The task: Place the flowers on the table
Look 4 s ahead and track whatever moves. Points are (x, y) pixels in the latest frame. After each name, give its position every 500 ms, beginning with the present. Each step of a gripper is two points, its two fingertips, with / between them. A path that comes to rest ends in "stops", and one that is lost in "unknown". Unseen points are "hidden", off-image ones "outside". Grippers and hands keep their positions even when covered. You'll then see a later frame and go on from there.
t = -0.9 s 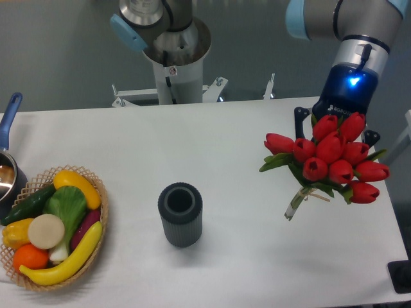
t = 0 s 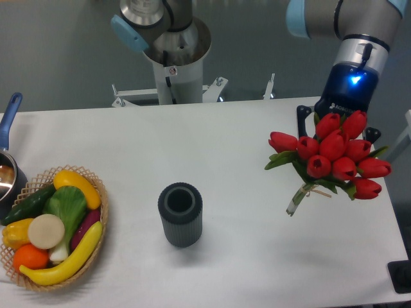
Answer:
red tulip bouquet: (333, 159) (330, 160) (324, 173) (316, 190) (309, 205) (297, 214) (282, 237) (279, 241) (276, 245)
gripper: (328, 178)/(306, 170) (324, 179)/(301, 171) (332, 184)/(310, 178) (327, 190)/(306, 185) (330, 195)/(310, 190) (316, 203)/(299, 196) (310, 206)/(295, 198) (310, 210)/(295, 202) (321, 223)/(288, 205)

